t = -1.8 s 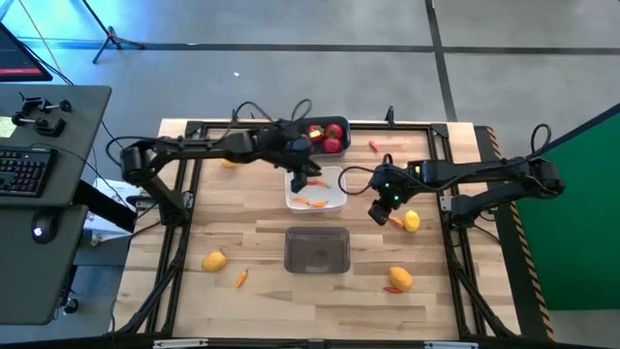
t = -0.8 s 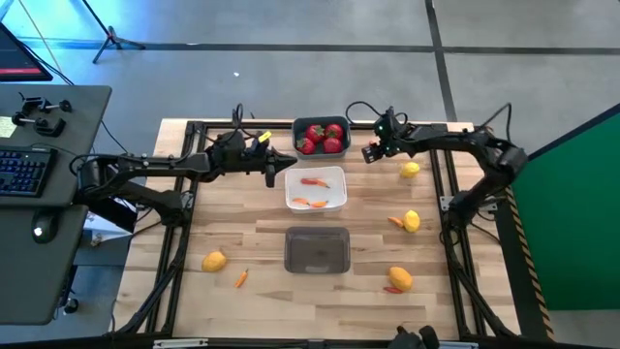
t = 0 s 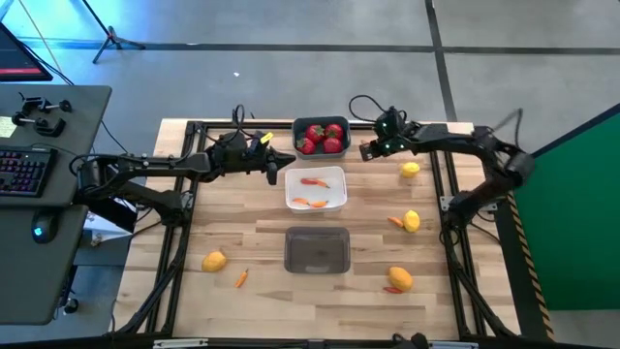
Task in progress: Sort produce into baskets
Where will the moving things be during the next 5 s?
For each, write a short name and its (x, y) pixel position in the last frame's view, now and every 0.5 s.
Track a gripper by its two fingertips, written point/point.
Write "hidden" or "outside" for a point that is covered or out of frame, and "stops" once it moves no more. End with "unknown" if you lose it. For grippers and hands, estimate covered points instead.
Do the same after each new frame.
red chili pepper: (370, 145) (344, 167) (324, 179) (321, 183) (321, 188) (321, 188) (321, 189) (321, 189) (321, 189) (321, 189) hidden
robot's left gripper: (296, 158)/(296, 158) (291, 147)/(291, 147) (290, 145)/(290, 145) (289, 152)/(289, 152) (288, 160)/(288, 160) (274, 167)/(274, 167) (275, 170)/(275, 170) (278, 175)/(278, 175) (278, 175)/(278, 175) (277, 171)/(277, 171) (277, 167)/(277, 167)
robot's right gripper: (367, 151)/(367, 151) (346, 175)/(346, 175) (328, 183)/(329, 183) (323, 188)/(324, 187) (323, 183)/(326, 180) (357, 175)/(357, 175) (387, 215)/(388, 214) (391, 222)/(394, 216) (390, 222)/(390, 221) (348, 200)/(348, 200) (317, 186)/(317, 186)

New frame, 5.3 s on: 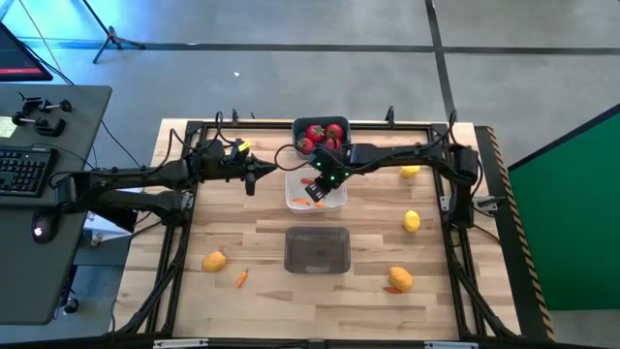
red chili pepper: (392, 290) (392, 290) hidden hidden hidden hidden hidden hidden hidden hidden (306, 191)
robot's left gripper: (277, 167)/(277, 167) (277, 167)/(277, 167) (276, 162)/(276, 162) (276, 161)/(276, 161) (276, 161)/(276, 161) (276, 161)/(276, 161) (275, 159)/(275, 159) (273, 155)/(273, 155) (273, 157)/(273, 157) (272, 168)/(272, 168) (266, 192)/(266, 192)
robot's right gripper: (318, 189)/(320, 187) (338, 195)/(343, 187) (378, 262)/(381, 252) (382, 291)/(381, 280) (387, 294)/(387, 284) (387, 292)/(387, 284) (381, 289)/(381, 289) (343, 236)/(343, 236) (309, 174)/(309, 174) (307, 188)/(310, 183) (312, 175)/(312, 174)

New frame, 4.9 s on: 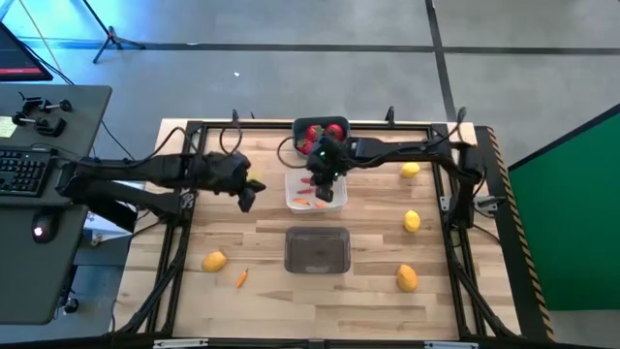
robot's left gripper: (265, 187)/(265, 187) (266, 227)/(266, 227) (264, 267)/(265, 269) (241, 278)/(249, 285) (245, 273)/(251, 278) (248, 269)/(251, 272) (246, 262)/(254, 270) (243, 268)/(252, 276) (246, 271)/(247, 272) (265, 235)/(266, 236) (305, 186)/(305, 186)
robot's right gripper: (311, 184)/(312, 179) (336, 158)/(336, 158) (348, 155)/(348, 155) stops

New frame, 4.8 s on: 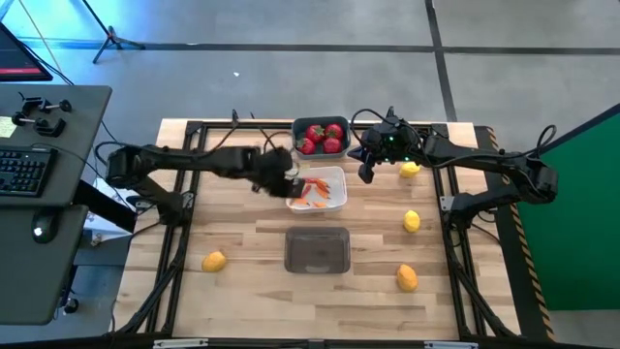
yellow lemon: (410, 170) (410, 170) (410, 170) (410, 170) (406, 166) (403, 161) hidden hidden hidden hidden (332, 247)
robot's left gripper: (293, 198)/(294, 198) (308, 184)/(308, 184) (307, 177)/(312, 179) (293, 147)/(296, 149) (273, 137)/(276, 138) (266, 135)/(268, 137) (265, 134)/(267, 136) stops
robot's right gripper: (348, 154)/(348, 154) (349, 152)/(349, 152) (370, 160)/(376, 157) (394, 163)/(412, 170) (398, 159)/(412, 171) (394, 161)/(406, 172) (391, 151)/(400, 155) (346, 207)/(355, 204) (332, 244)/(342, 240) (327, 248)/(338, 243) (327, 251)/(342, 245)

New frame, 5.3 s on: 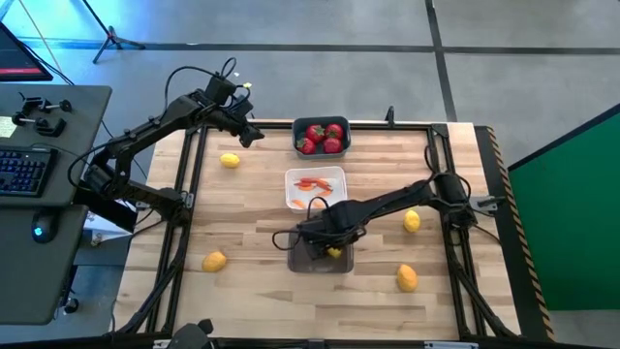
orange-yellow mango: (407, 277) (407, 277) (407, 277) (407, 278) (407, 279) (407, 281) hidden hidden hidden (405, 276) (376, 264)
robot's right gripper: (325, 252)/(342, 244) (345, 251)/(351, 245) (390, 266)/(390, 266) (407, 282)/(418, 274) (393, 274)/(408, 267) (394, 279)/(406, 268) (409, 283)/(409, 265) (409, 284)/(423, 272) (403, 270)/(422, 273) (398, 266)/(415, 269) (367, 259)/(377, 258)

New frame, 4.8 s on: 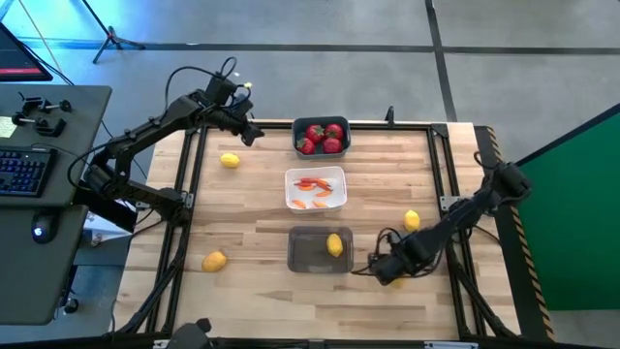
orange-yellow mango: (397, 275) (344, 246) (340, 252) (337, 257) (334, 260) stops
robot's left gripper: (260, 131)/(264, 134) (254, 120)/(256, 121) (256, 116)/(257, 117) (256, 116)/(257, 117) (254, 118)/(256, 120) (245, 128)/(249, 135) (236, 150)/(236, 159) (243, 152)/(244, 165) (230, 150)/(229, 166) (226, 157)/(226, 171) (228, 165)/(229, 172)
robot's right gripper: (388, 268)/(399, 268) (335, 235)/(345, 233) (325, 253)/(328, 242) (326, 261)/(328, 250) (322, 267)/(325, 251) (332, 247)/(334, 230) (342, 210)/(343, 207) (355, 204)/(355, 203) (360, 207)/(360, 206) (359, 205)/(359, 204) (367, 186)/(367, 186)

